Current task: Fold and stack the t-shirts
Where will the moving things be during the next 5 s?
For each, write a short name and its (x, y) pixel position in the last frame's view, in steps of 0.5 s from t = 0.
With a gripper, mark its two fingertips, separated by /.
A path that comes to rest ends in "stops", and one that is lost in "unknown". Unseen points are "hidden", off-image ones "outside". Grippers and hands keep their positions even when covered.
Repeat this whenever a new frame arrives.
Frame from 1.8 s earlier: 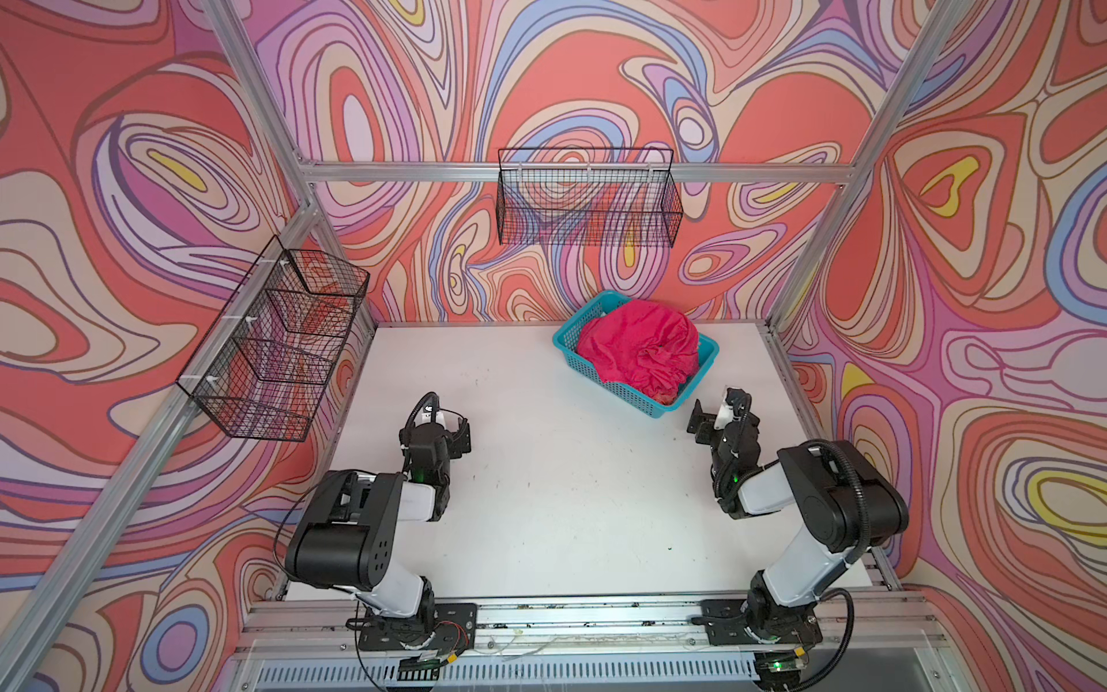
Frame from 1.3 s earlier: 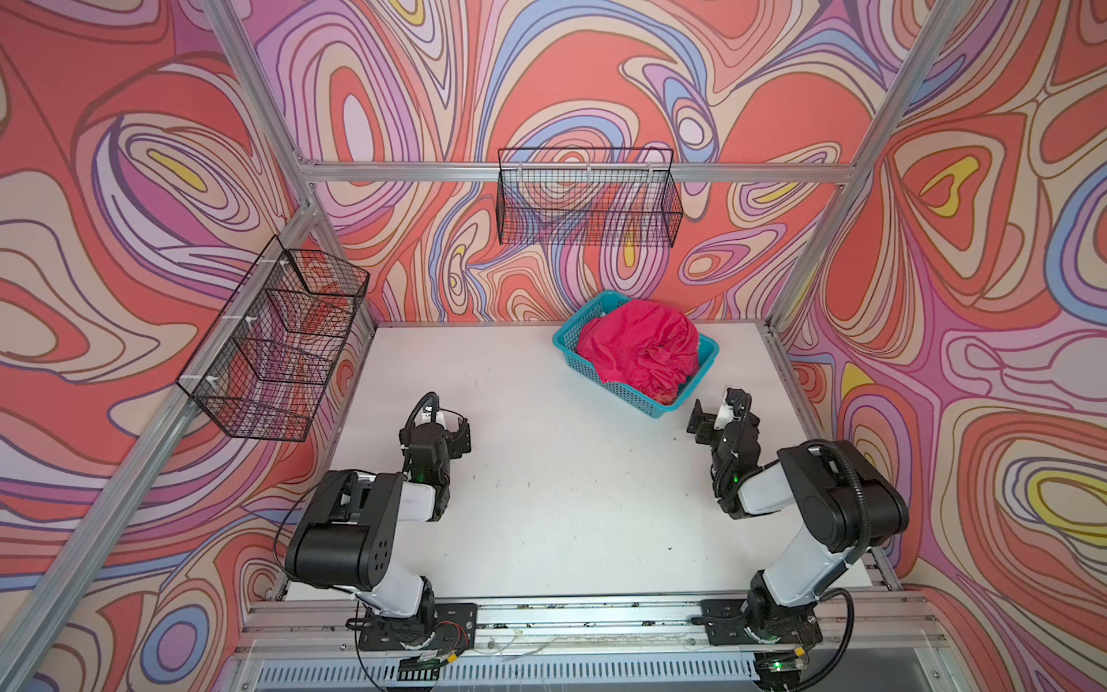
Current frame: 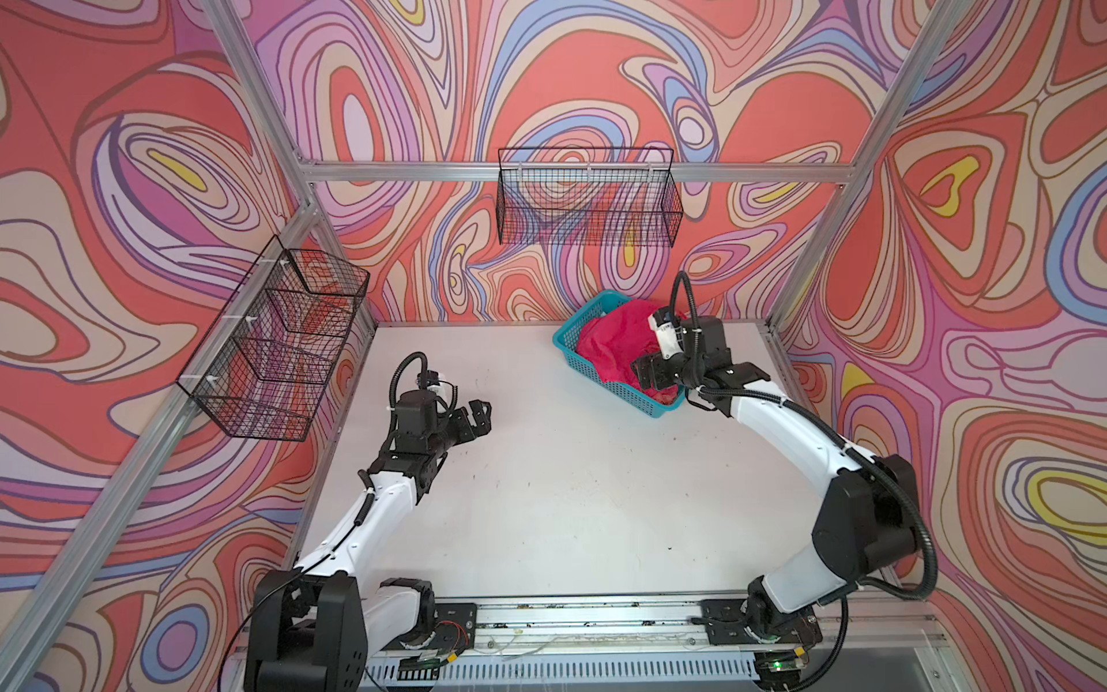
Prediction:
teal plastic basket: (635, 353) (635, 353) (667, 357) (699, 361) (738, 359) (750, 351) stops
magenta t-shirt: (640, 346) (640, 346) (673, 349) (706, 352) (748, 354) (759, 347) (758, 343) (755, 342) (752, 341) (753, 333) (739, 317)
robot's right gripper: (632, 365)/(666, 354) (619, 401)/(641, 391) (627, 392)/(631, 390) (650, 394)/(653, 393) (697, 390)/(701, 389) (704, 369)/(707, 369) (696, 364)/(730, 359) (737, 330)/(779, 338) (749, 354)/(750, 354) (777, 317)/(779, 318) (748, 283)/(751, 284)

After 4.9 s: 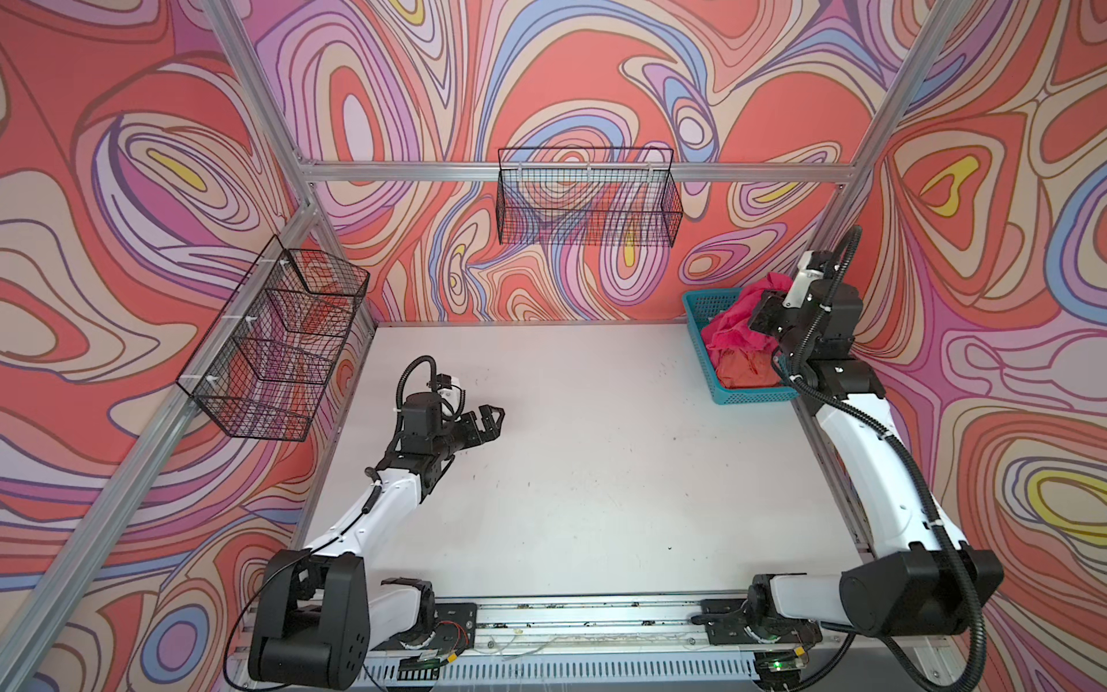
magenta t-shirt: (756, 317) (669, 318) (573, 420) (597, 476) (600, 476) (604, 476) (588, 472) (574, 469) (569, 455) stops
robot's left gripper: (470, 422)/(503, 413) (468, 421)/(501, 411) (444, 420)/(482, 408) (470, 435)/(507, 426) (514, 477)/(551, 475) (538, 491)/(546, 491) (496, 479)/(497, 479) (454, 464)/(455, 464) (452, 456)/(453, 456) stops
robot's right gripper: (764, 292)/(767, 293) (700, 247)/(702, 246) (602, 382)/(603, 381) (648, 453)/(687, 453) (668, 431)/(711, 436) (670, 431)/(713, 438) (661, 468)/(696, 476) (664, 449)/(696, 458) (654, 421)/(686, 428) (661, 488)/(670, 491) (651, 485)/(651, 485)

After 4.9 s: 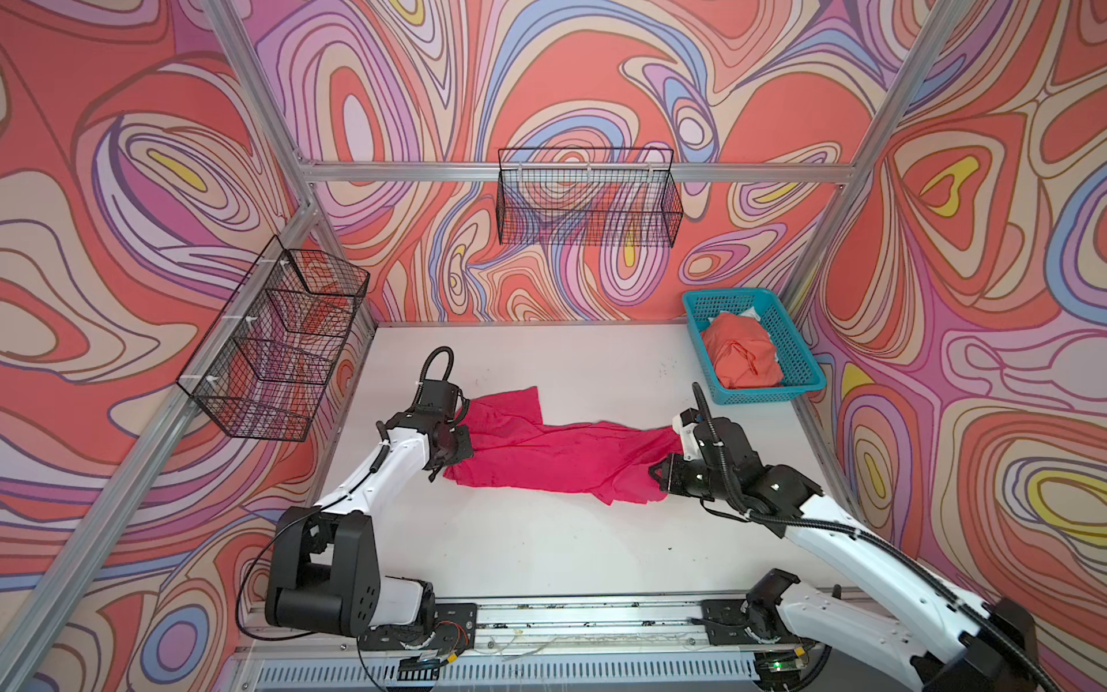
magenta t-shirt: (564, 452) (579, 471) (585, 474) (587, 474) (590, 452) (590, 415) (584, 424) (579, 429) (579, 429) (574, 440) (565, 469)
robot's left gripper: (454, 453)/(455, 453) (449, 452)/(450, 451) (448, 445)/(449, 445) (449, 438)/(450, 438) (452, 412)/(452, 412) (439, 414)/(440, 414) (447, 405)/(448, 404) (453, 411)/(454, 411) (455, 412)/(456, 412) (457, 436)/(458, 436) (435, 491)/(471, 466)
robot's right gripper: (650, 471)/(650, 471) (642, 507)/(675, 515) (653, 433)/(686, 443) (670, 444)/(684, 449) (673, 411)/(673, 411) (688, 392)/(688, 392) (677, 381)/(677, 382) (650, 409)/(673, 415) (637, 470)/(640, 470) (688, 440)/(688, 440) (714, 467)/(714, 467)

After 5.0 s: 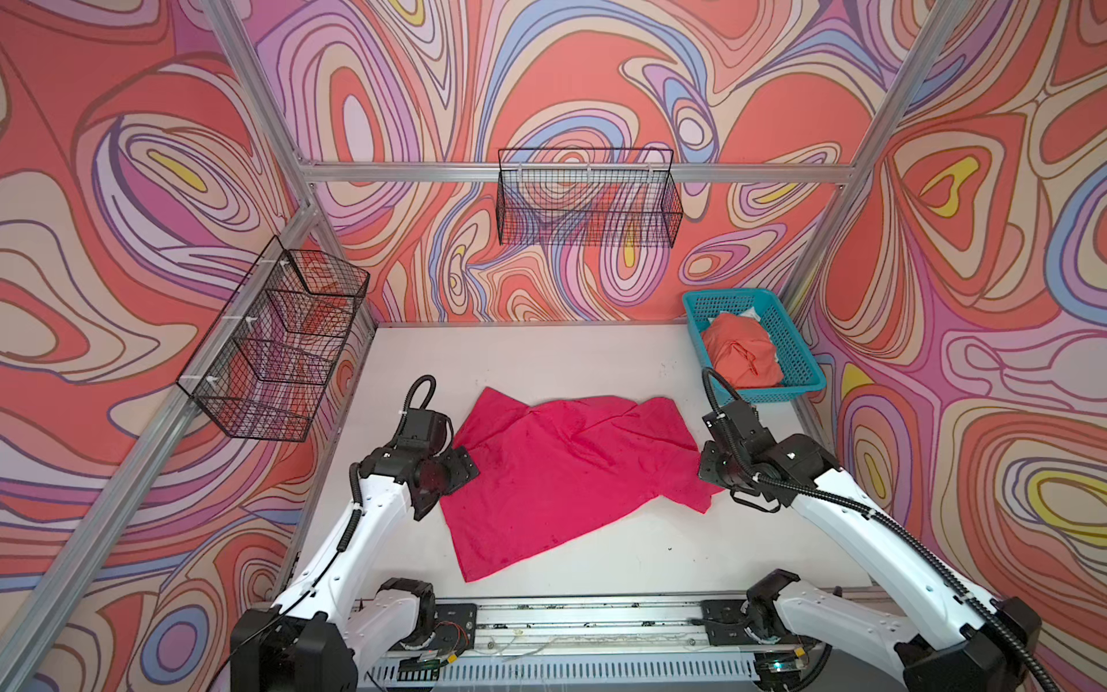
magenta t-shirt: (564, 471) (566, 471) (571, 464) (579, 455) (578, 455) (576, 455) (573, 455) (573, 455) (565, 446) stops
robot's left gripper: (437, 495)/(471, 470) (463, 536)/(481, 524) (470, 513)/(482, 505) (457, 482)/(482, 468) (441, 517)/(459, 504) (456, 502)/(457, 501) (406, 442)/(407, 441) (407, 433)/(407, 433) (406, 429)/(406, 428) (397, 408)/(397, 407) (400, 408)/(400, 408)
robot's right gripper: (714, 467)/(714, 467) (700, 456)/(700, 456) (693, 460)/(694, 460) (693, 481)/(696, 482) (690, 478)/(716, 487) (700, 480)/(727, 491) (695, 495)/(717, 507) (673, 503)/(689, 512) (671, 486)/(671, 486) (677, 502)/(677, 502) (648, 474)/(664, 479)

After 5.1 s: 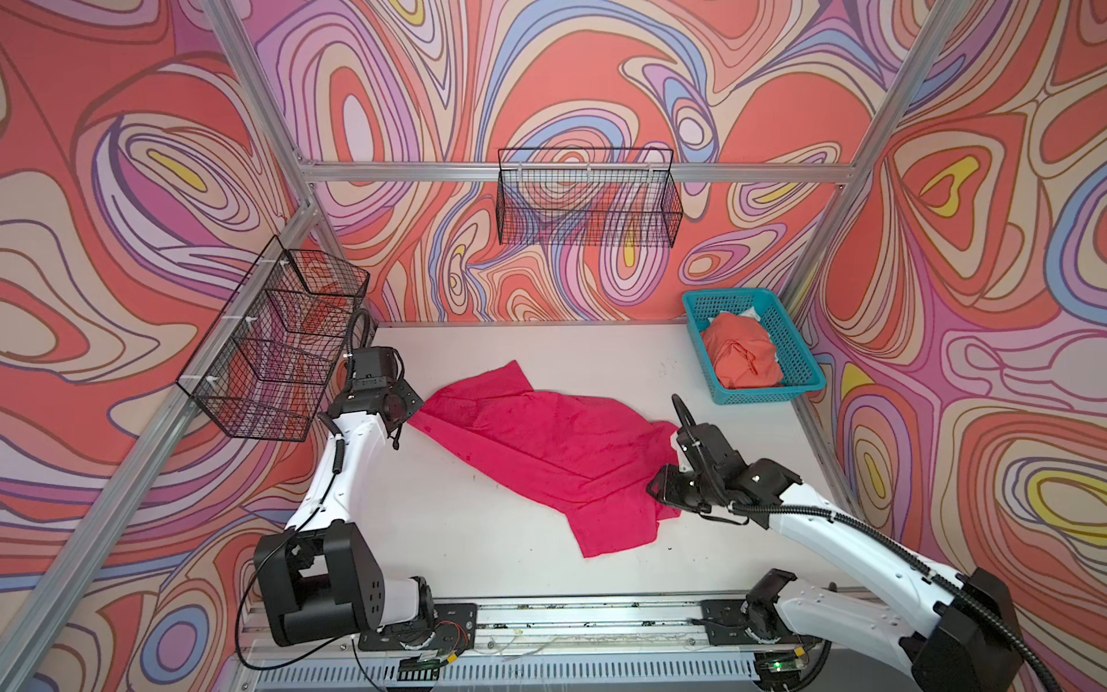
magenta t-shirt: (562, 455) (560, 455) (560, 455) (557, 453) (557, 451) (562, 446) (587, 420) (585, 360) (609, 315) (597, 311) (604, 293)
robot's left gripper: (400, 408)/(400, 407) (393, 404)/(394, 404) (394, 404)/(394, 404) (395, 406)/(396, 405) (399, 406)/(399, 405) (402, 402)/(403, 402) (414, 385)/(414, 384) (411, 275)/(412, 275) (386, 174)/(386, 174) (361, 132)/(362, 132) (418, 176)/(418, 176)
robot's right gripper: (648, 488)/(662, 493) (658, 526)/(665, 529) (648, 521)/(654, 523) (636, 519)/(641, 521) (651, 499)/(651, 499) (676, 509)/(676, 509) (662, 433)/(663, 433) (745, 248)/(746, 248) (842, 146)/(842, 146) (884, 68)/(884, 68) (804, 115)/(804, 115)

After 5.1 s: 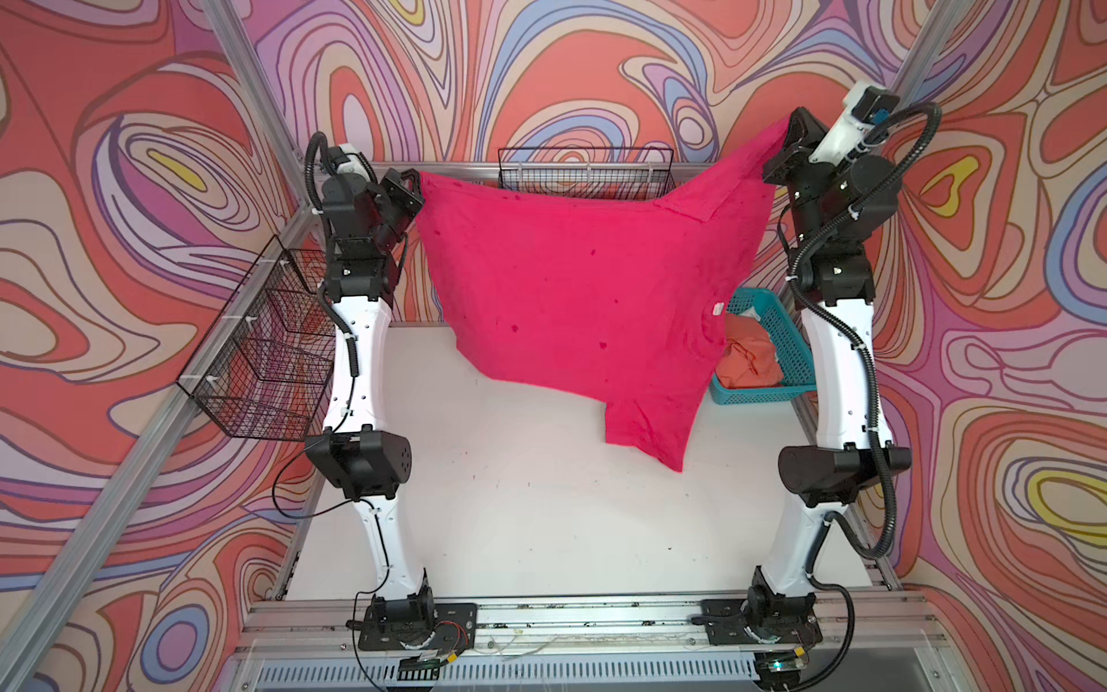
magenta t-shirt: (605, 291) (605, 258) (588, 340) (573, 412) (573, 432) (573, 436) stops
robot's left gripper: (414, 172)/(415, 172) (392, 171)/(393, 171) (415, 353)/(415, 353) (427, 445)/(427, 444) (416, 496)/(416, 495) (418, 482)/(438, 455) (486, 461)/(509, 446) (488, 450)/(512, 435) (484, 448)/(507, 434) (499, 450)/(522, 438) (500, 449)/(524, 439)
robot's right gripper: (799, 110)/(799, 110) (837, 96)/(837, 96) (745, 339)/(745, 339) (718, 456)/(718, 456) (723, 524)/(723, 524) (719, 496)/(738, 515) (634, 520)/(656, 524) (614, 543)/(637, 542) (589, 572)/(612, 568) (622, 511)/(650, 516) (651, 485)/(679, 493)

